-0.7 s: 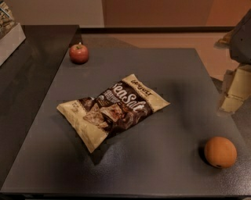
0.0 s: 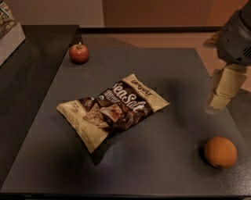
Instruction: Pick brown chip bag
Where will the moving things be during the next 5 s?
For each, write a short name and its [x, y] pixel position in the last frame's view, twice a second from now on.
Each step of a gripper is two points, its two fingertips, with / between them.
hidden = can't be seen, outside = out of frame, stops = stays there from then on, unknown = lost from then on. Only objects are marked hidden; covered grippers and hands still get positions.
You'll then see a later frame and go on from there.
brown chip bag: [112, 110] [112, 110] [112, 110] [112, 110] [112, 110] [112, 110] [113, 111] [113, 108] [113, 102] [114, 97] [116, 88]
robot gripper: [212, 112]/[205, 45] [188, 107]/[179, 47] [171, 107]/[158, 52] [157, 110]/[141, 58] [144, 112]/[123, 64] [139, 115]/[117, 71] [138, 117]/[115, 76] [136, 112]/[118, 80] [132, 101]/[121, 81] [128, 89]/[124, 79] [129, 76]/[125, 67]

